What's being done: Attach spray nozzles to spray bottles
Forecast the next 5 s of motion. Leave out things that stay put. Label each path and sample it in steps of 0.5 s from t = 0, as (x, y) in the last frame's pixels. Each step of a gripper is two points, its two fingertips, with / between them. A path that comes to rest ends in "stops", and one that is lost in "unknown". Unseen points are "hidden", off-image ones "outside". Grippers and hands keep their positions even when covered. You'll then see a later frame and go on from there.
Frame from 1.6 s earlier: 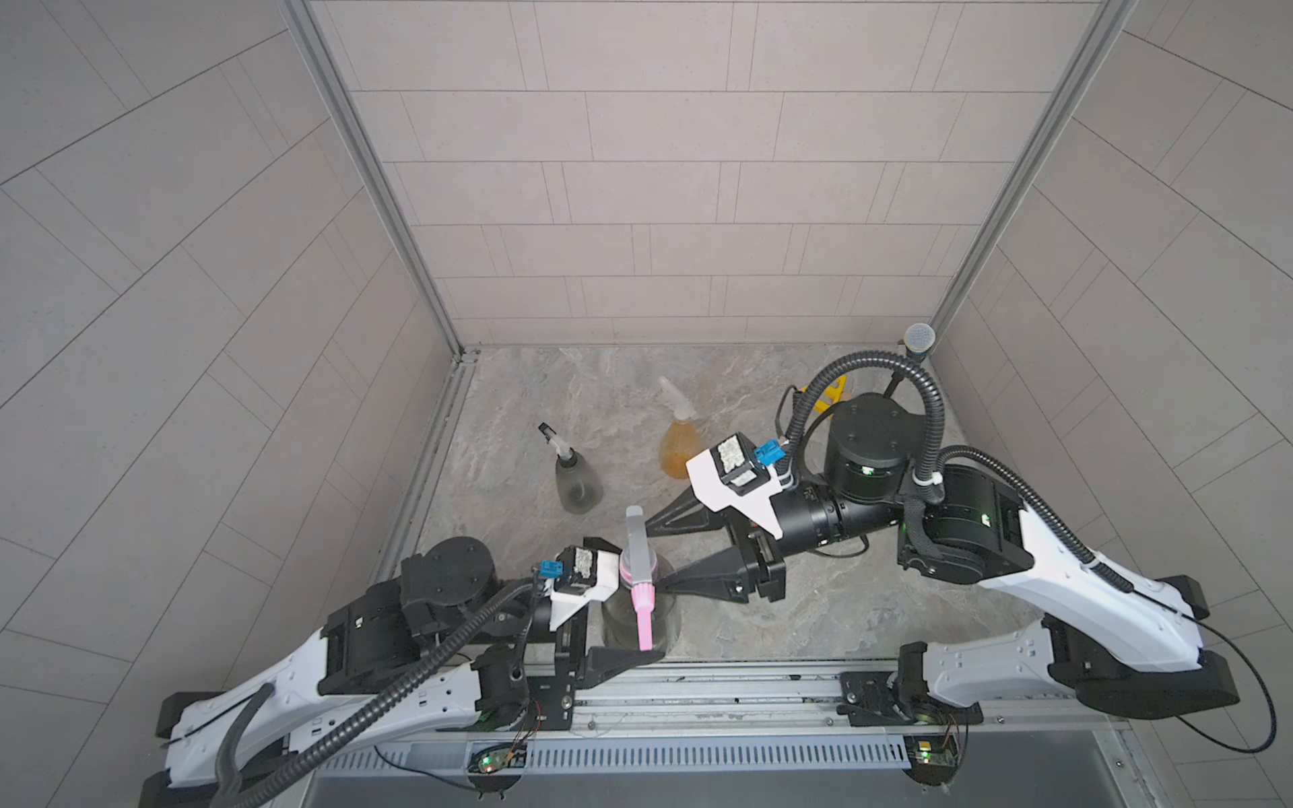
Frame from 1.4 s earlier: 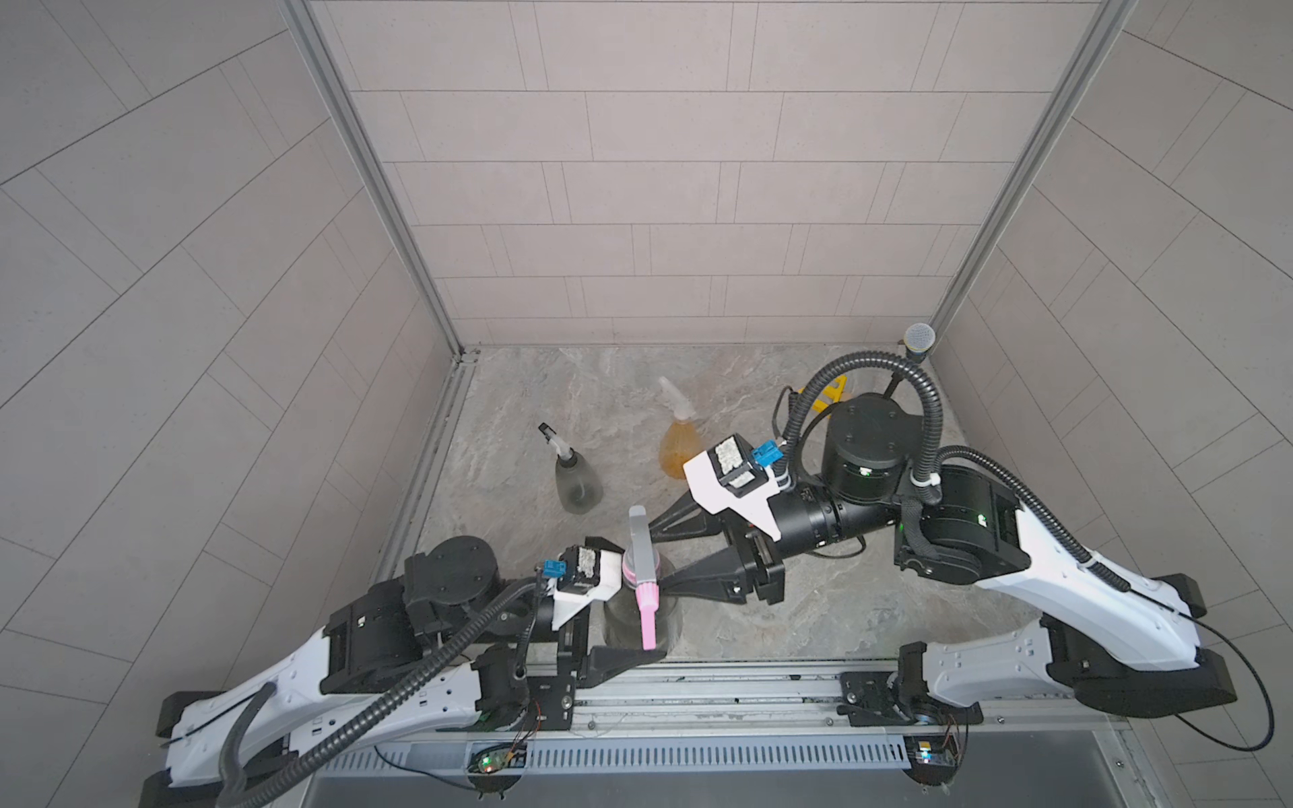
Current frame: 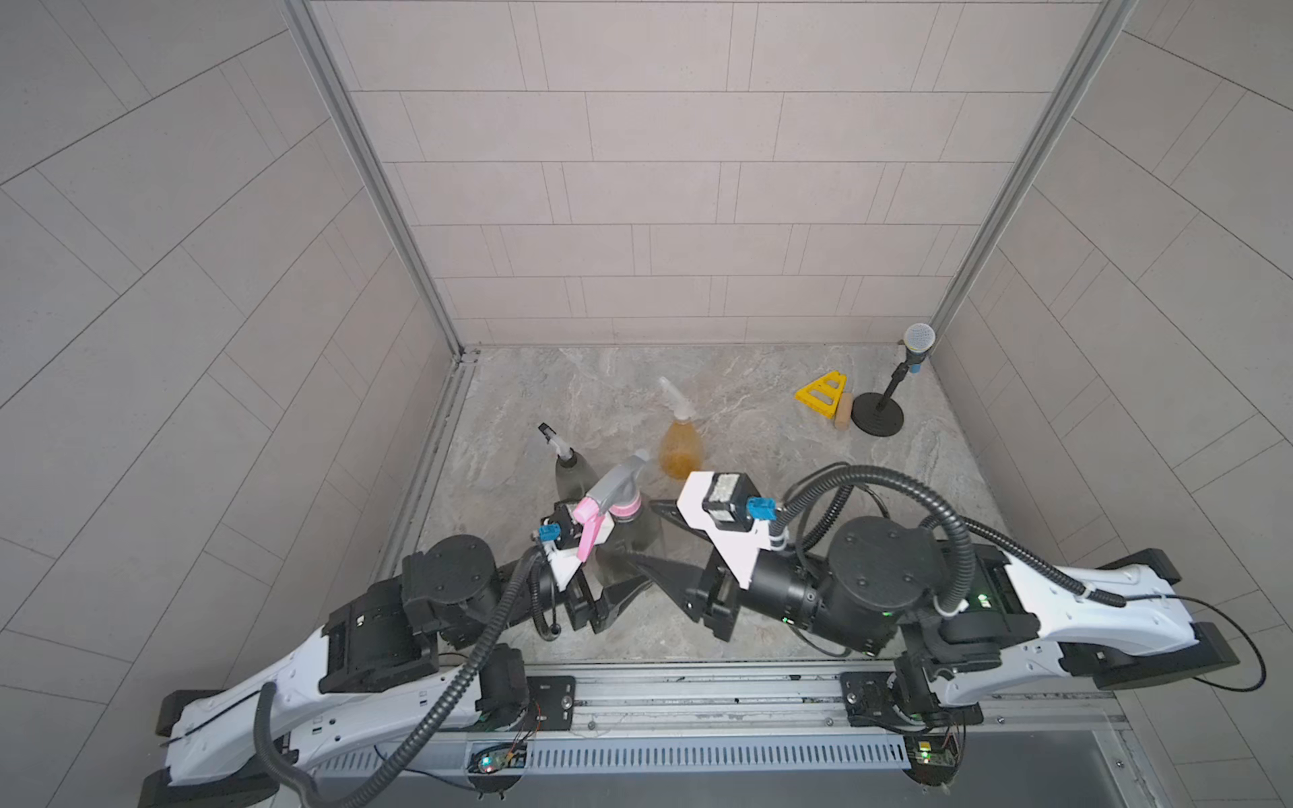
smoky spray bottle with pink and grey nozzle: (618, 523) (623, 553) (628, 575) (628, 576) (624, 549) (623, 533) (627, 551) (628, 571) (627, 566) (611, 528) (615, 522)
left gripper: (653, 578)/(608, 517) (664, 609)/(619, 536) (668, 635)/(626, 552) (669, 636)/(626, 553) (663, 609)/(618, 536) (663, 590)/(614, 525) (668, 608)/(620, 535) (667, 632)/(626, 550) (666, 627)/(624, 547) (653, 584)/(603, 519) (658, 575)/(604, 514)
right gripper: (616, 555)/(644, 503) (656, 559)/(663, 503) (633, 575)/(635, 523) (626, 573)/(639, 530) (616, 544)/(640, 509) (647, 527)/(666, 483) (674, 549)/(678, 490) (631, 568)/(638, 524) (623, 556)/(636, 522) (606, 525)/(622, 497) (644, 517)/(657, 474)

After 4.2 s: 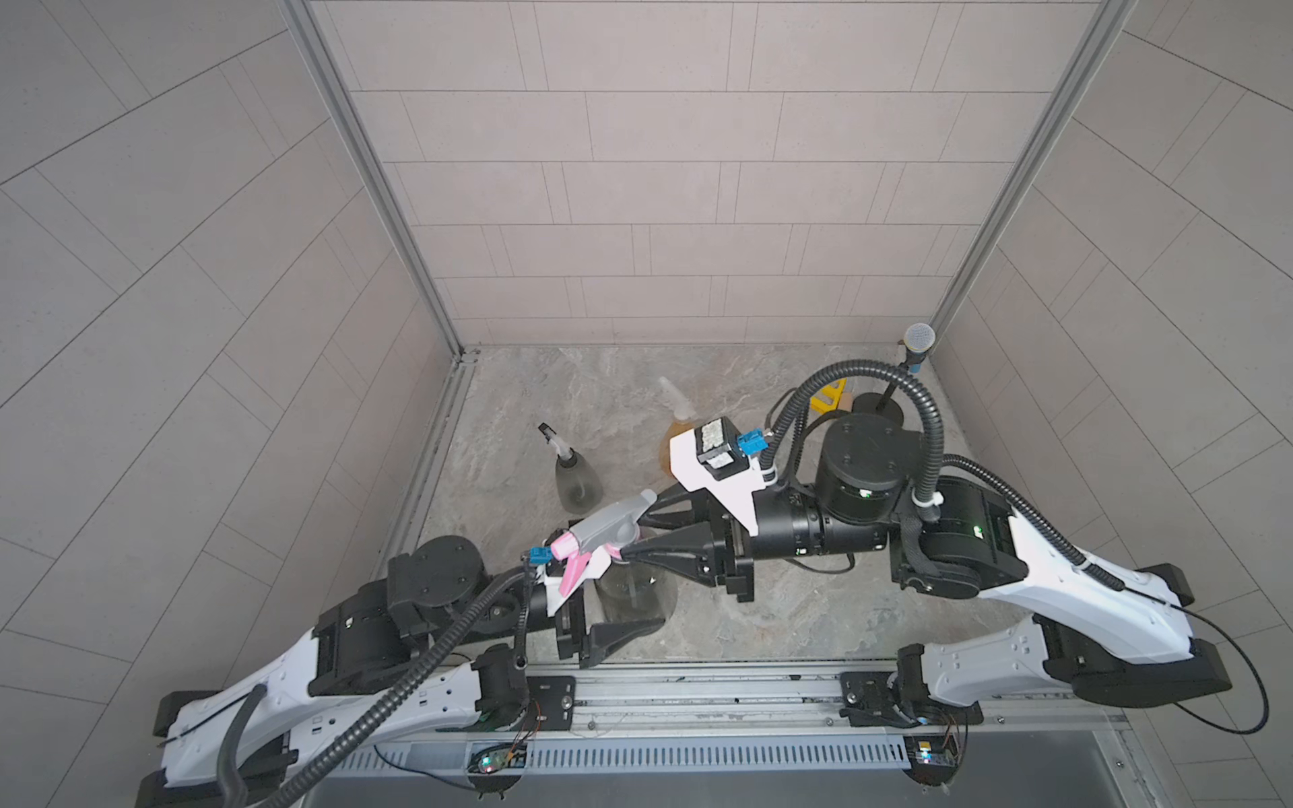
smoky spray bottle with pink and grey nozzle: (626, 562) (600, 505) (624, 533) (632, 564) (632, 566) (630, 553) (621, 532) (628, 538) (642, 575) (648, 594) (649, 599)
left gripper: (665, 620)/(622, 543) (644, 560)/(590, 503) (667, 586)/(614, 521) (671, 620)/(630, 541) (671, 624)/(630, 543) (671, 608)/(626, 533) (662, 584)/(614, 520) (667, 591)/(621, 524) (673, 632)/(640, 548) (675, 650)/(648, 562) (673, 654)/(649, 565)
right gripper: (620, 551)/(634, 519) (596, 507)/(614, 483) (677, 523)/(685, 469) (628, 560)/(638, 517) (626, 553)/(640, 521) (620, 543)/(640, 513) (611, 519)/(637, 490) (669, 549)/(684, 489) (693, 561)/(696, 480) (645, 570)/(642, 525) (638, 575)/(636, 542)

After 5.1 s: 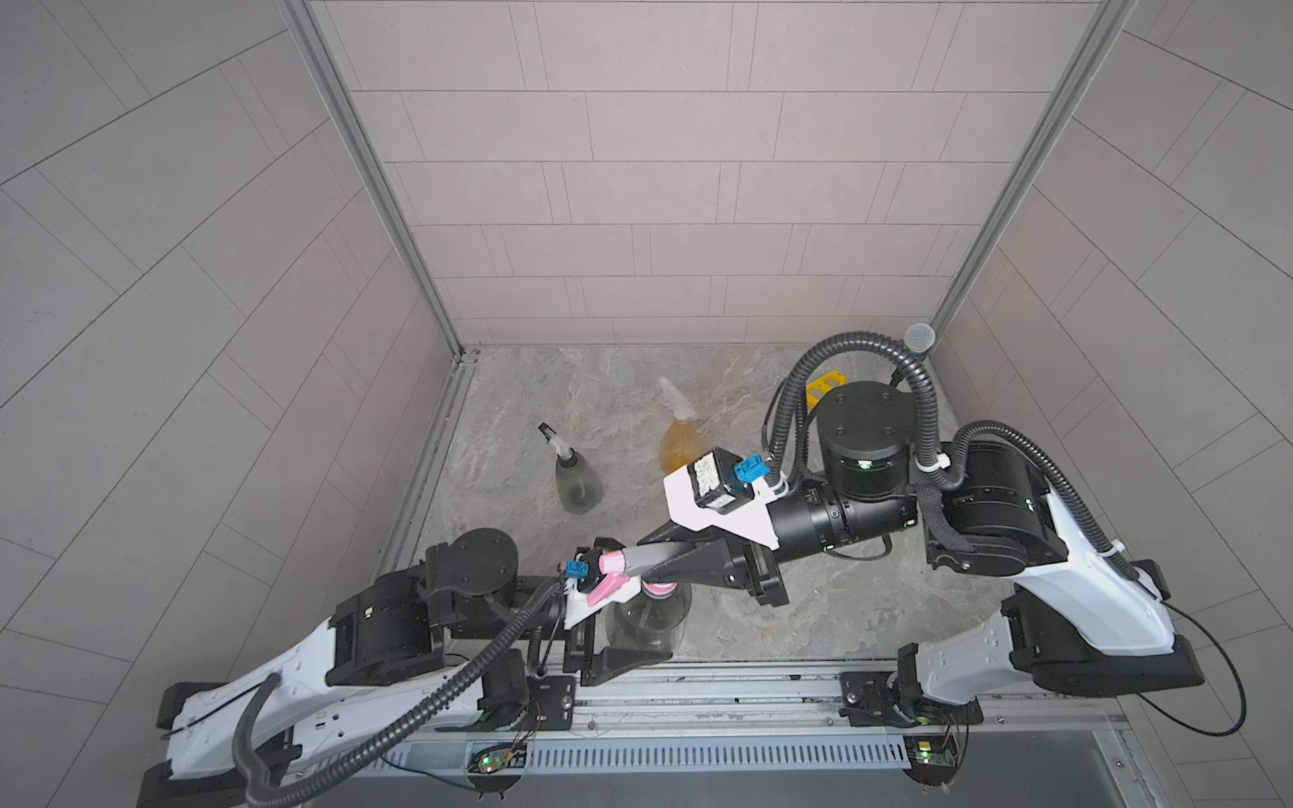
smoky spray bottle with pink and grey nozzle: (649, 600) (651, 600) (654, 592) (665, 571) (661, 552) (651, 537) (639, 529) (630, 529) (630, 527) hidden (635, 526)
grey spray bottle with black and white nozzle: (574, 475) (574, 475) (574, 475) (574, 475) (571, 472) (567, 468) (549, 460) (519, 451) (502, 448) stops
left gripper: (673, 654)/(649, 566) (675, 652)/(651, 564) (672, 643)/(644, 551) (666, 634)/(645, 543) (646, 628)/(627, 539) (620, 623)/(600, 537) (605, 606)/(578, 527) (591, 575)/(552, 511) (552, 535)/(500, 494) (504, 508)/(448, 484) (497, 512)/(441, 488)
right gripper: (638, 576)/(636, 543) (644, 578)/(642, 545) (664, 571)/(658, 537) (681, 543)/(683, 512) (695, 530)/(694, 495) (709, 525)/(697, 484) (695, 535)/(680, 494) (655, 549)/(643, 518) (618, 563)/(605, 536) (591, 587)/(583, 547) (582, 579)/(579, 529)

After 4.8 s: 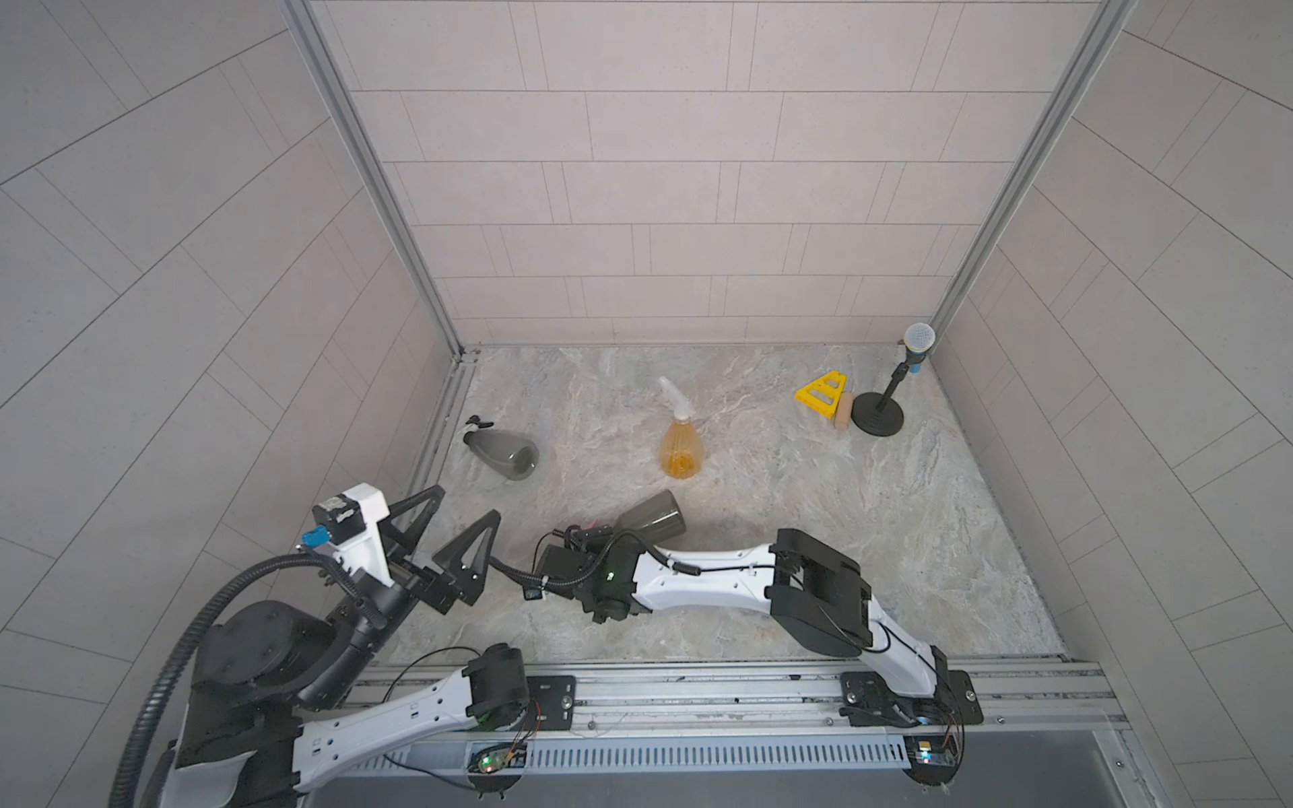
smoky spray bottle with pink and grey nozzle: (634, 525) (636, 527) (638, 529) hidden (728, 584) (738, 608) (739, 606) (747, 605) (717, 572) (683, 533) (680, 522)
left gripper: (499, 511)/(442, 487) (494, 515)/(438, 491) (489, 519)/(434, 495) (551, 545)/(501, 505) (669, 579)/(637, 523) (715, 583)/(705, 534) (711, 580)/(703, 541) (704, 581)/(697, 547) (703, 567)/(695, 539) (700, 537)/(685, 521) (698, 521)/(675, 513)
right gripper: (580, 582)/(576, 533) (586, 575)/(586, 521) (592, 568)/(596, 509) (641, 553)/(641, 522) (691, 546)/(693, 530) (705, 567)/(706, 550) (709, 564)/(710, 548) (712, 571)/(711, 553) (736, 544)/(742, 509) (774, 503)/(800, 464) (798, 486)/(840, 461)

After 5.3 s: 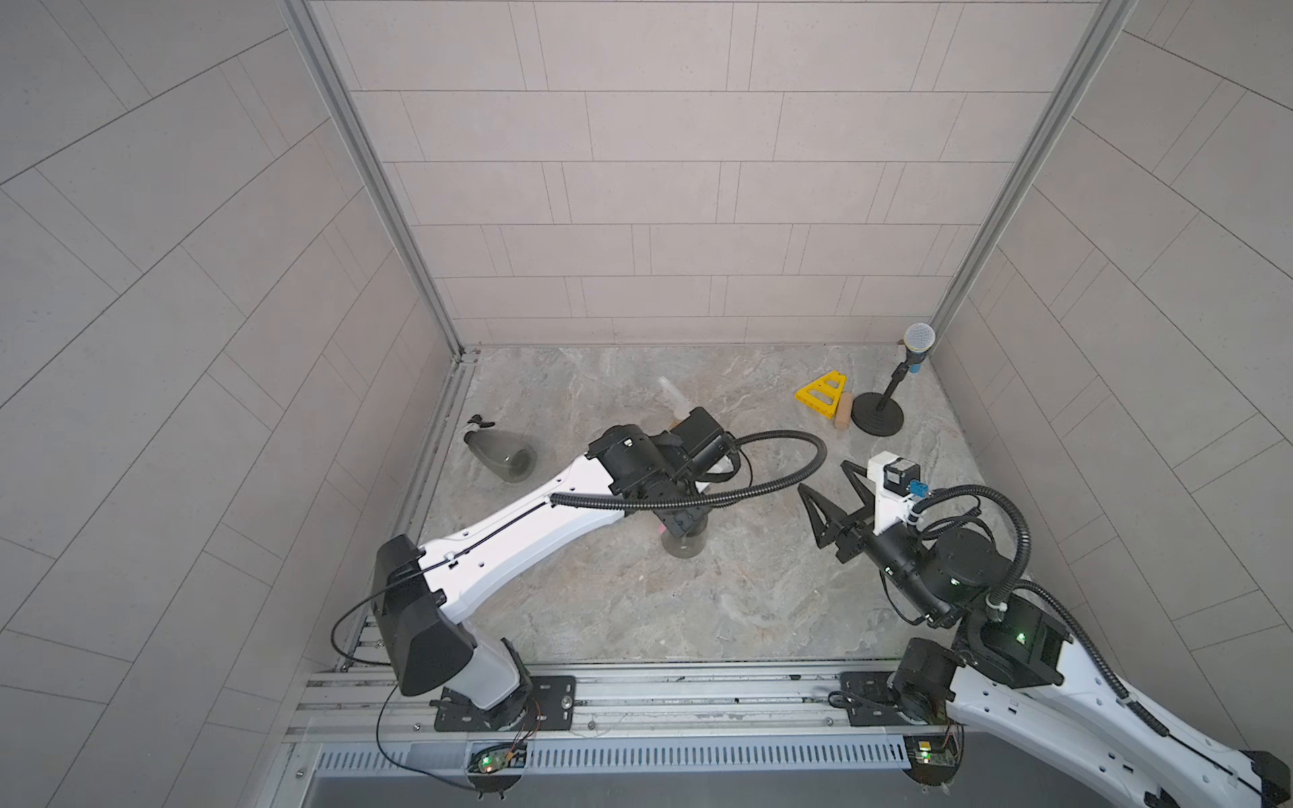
grey spray bottle with black and white nozzle: (503, 450) (503, 450) (503, 450) (503, 450) (503, 450) (503, 450) (503, 450) (503, 450) (501, 444) (499, 436) (507, 364)
left gripper: (699, 523)/(675, 517) (697, 523)/(665, 519) (616, 477)/(602, 452) (525, 440)/(493, 432) (505, 435)/(476, 452) (515, 429)/(482, 465) (531, 432)/(493, 469) (533, 434)/(495, 469) (531, 431)/(491, 464) (527, 426)/(487, 459) (543, 376)/(507, 392)
right gripper: (798, 485)/(843, 463) (798, 485)/(843, 463) (786, 487)/(830, 463) (788, 489)/(832, 463) (781, 494)/(822, 468) (772, 492)/(812, 468) (774, 489)/(812, 465) stops

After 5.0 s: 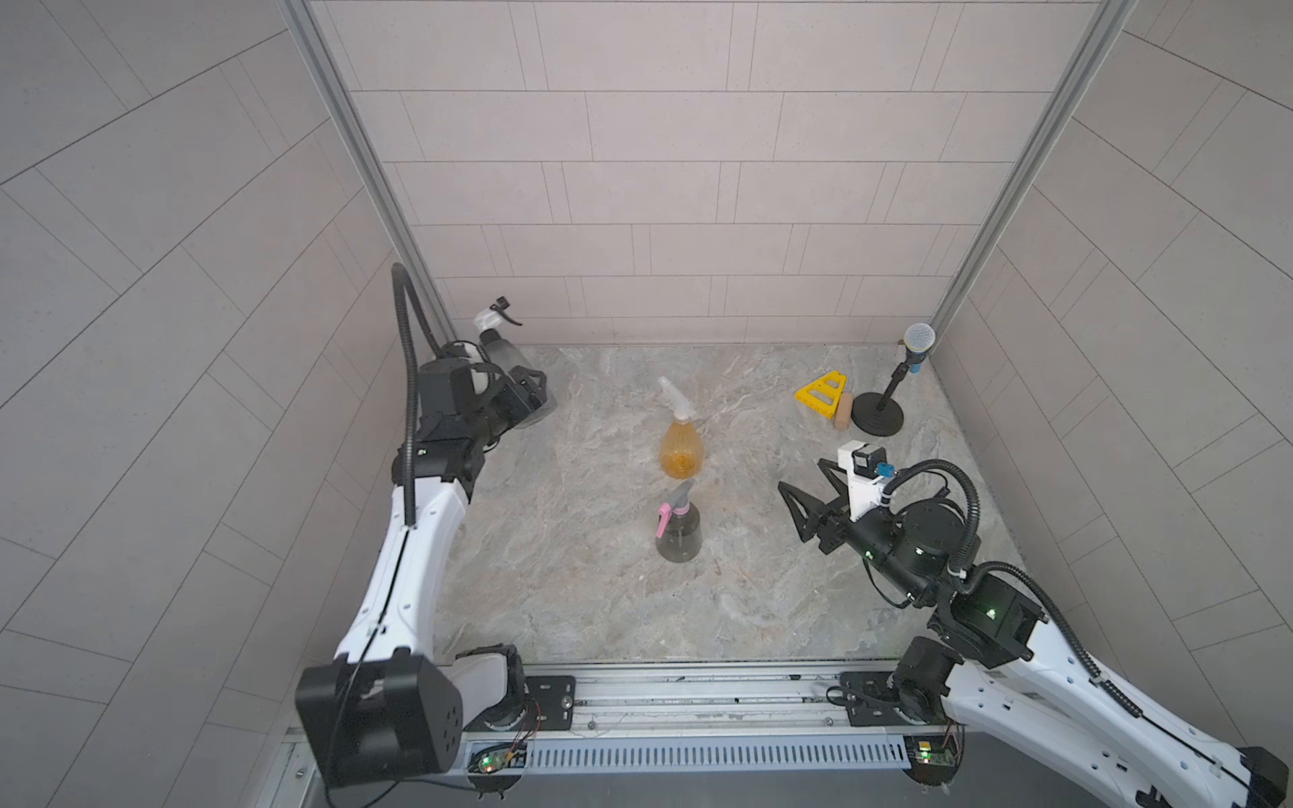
grey spray bottle with black and white nozzle: (507, 364) (610, 406) (617, 441) (624, 477) (620, 483) (620, 489) (727, 459) (762, 487) (737, 477) stops
left gripper: (543, 376)/(507, 392) (636, 436)/(594, 424) (642, 478)/(602, 452) (649, 519)/(610, 481) (648, 527)/(606, 487) (644, 527)/(604, 485) (574, 503)/(521, 463) (550, 495)/(491, 475) stops
right gripper: (778, 483)/(818, 461) (764, 465)/(790, 416) (702, 436)/(727, 397) (640, 408)/(665, 378) (616, 422)/(645, 402) (620, 420)/(646, 404) (752, 402)/(778, 386) (762, 501)/(766, 469) (733, 495)/(739, 463) (729, 485)/(741, 465) (722, 461)/(749, 459)

